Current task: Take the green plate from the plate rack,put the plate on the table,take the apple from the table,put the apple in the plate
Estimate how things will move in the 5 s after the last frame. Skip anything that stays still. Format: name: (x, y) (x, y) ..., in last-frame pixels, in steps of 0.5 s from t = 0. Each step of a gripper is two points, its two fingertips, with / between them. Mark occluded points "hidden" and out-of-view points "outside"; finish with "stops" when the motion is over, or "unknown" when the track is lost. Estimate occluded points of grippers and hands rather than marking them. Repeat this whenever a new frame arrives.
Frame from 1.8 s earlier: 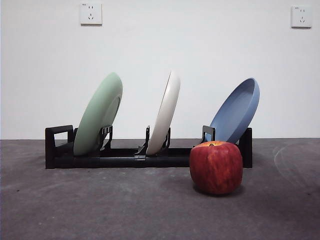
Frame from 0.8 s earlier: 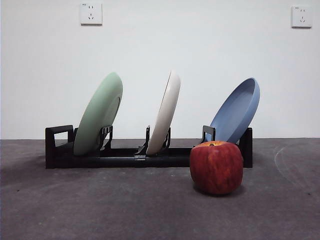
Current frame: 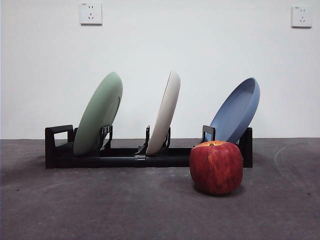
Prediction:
green plate: (98, 113) (98, 113) (98, 113) (98, 113) (99, 113) (105, 84) (104, 26) (75, 19) (57, 107) (68, 170) (81, 177)
left gripper: outside outside (93, 71)/(125, 50) (99, 90)/(131, 76) (107, 88)/(125, 83) (117, 54)/(124, 54) outside outside (101, 155)/(106, 161) (117, 170)/(123, 177) (133, 180)/(141, 188)

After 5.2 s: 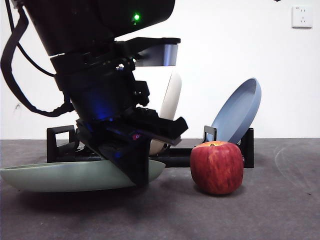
green plate: (83, 176) (88, 189) (99, 182) (93, 185) stops
red apple: (216, 167) (216, 167) (216, 167) (216, 167) (216, 167) (216, 168) (215, 168) (199, 129) (151, 83) (98, 86) (105, 157)
left gripper: (136, 179)/(143, 187) (134, 200)/(144, 206) (124, 206)/(150, 218) (99, 34)/(124, 25) outside outside outside outside outside outside outside
right gripper: outside outside outside (249, 3)/(286, 13) (225, 54)/(270, 84) (197, 123)/(241, 139) (194, 162)/(238, 164) (178, 132)/(220, 134) (130, 80)/(172, 95) (72, 82)/(121, 101) (81, 160)/(129, 162)

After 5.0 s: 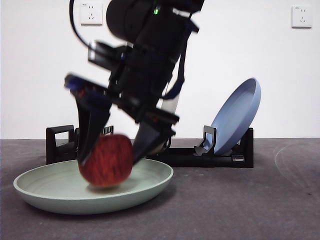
red apple: (106, 160) (104, 166) stops
right gripper: (82, 164)/(129, 164) (79, 169)/(128, 171) (77, 177)/(138, 180) (74, 124)/(135, 137) (82, 54)/(141, 67) (95, 0)/(151, 6) outside outside outside outside outside

